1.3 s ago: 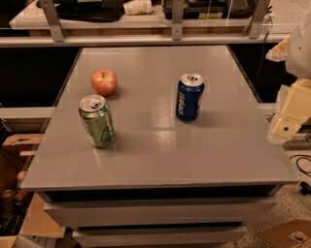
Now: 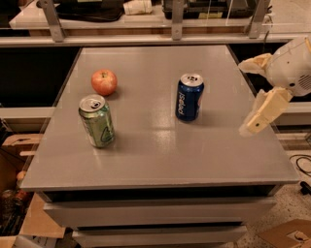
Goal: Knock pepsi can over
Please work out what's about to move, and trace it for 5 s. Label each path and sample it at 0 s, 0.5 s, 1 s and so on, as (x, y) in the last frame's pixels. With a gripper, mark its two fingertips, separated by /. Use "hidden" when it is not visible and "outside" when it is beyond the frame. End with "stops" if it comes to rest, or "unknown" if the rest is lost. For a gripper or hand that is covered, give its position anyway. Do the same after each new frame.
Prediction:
blue pepsi can: (190, 97) (190, 97) (190, 97) (190, 97) (190, 97) (190, 97) (189, 96) (190, 93) (192, 90) (195, 87) (191, 93)
robot gripper: (239, 66)/(242, 133) (228, 73)/(230, 131) (217, 79)/(217, 129) (205, 83)/(205, 128) (197, 84)/(195, 125) (191, 83)/(186, 117) (185, 82)/(178, 99) (185, 79)/(179, 95) (184, 77)/(182, 95) (181, 74)/(186, 98) (174, 82)/(182, 108)

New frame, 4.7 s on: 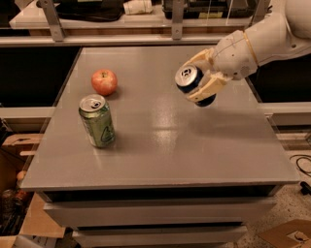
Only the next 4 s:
blue pepsi can: (196, 86) (188, 96) (181, 105) (175, 115) (173, 123) stops
robot gripper: (180, 73)/(188, 98) (171, 86)/(180, 113) (162, 100)/(172, 127) (155, 111)/(168, 138) (150, 119)/(173, 142) (149, 120)/(173, 142) (147, 114)/(180, 141) (143, 104)/(191, 139) (139, 95)/(202, 137)

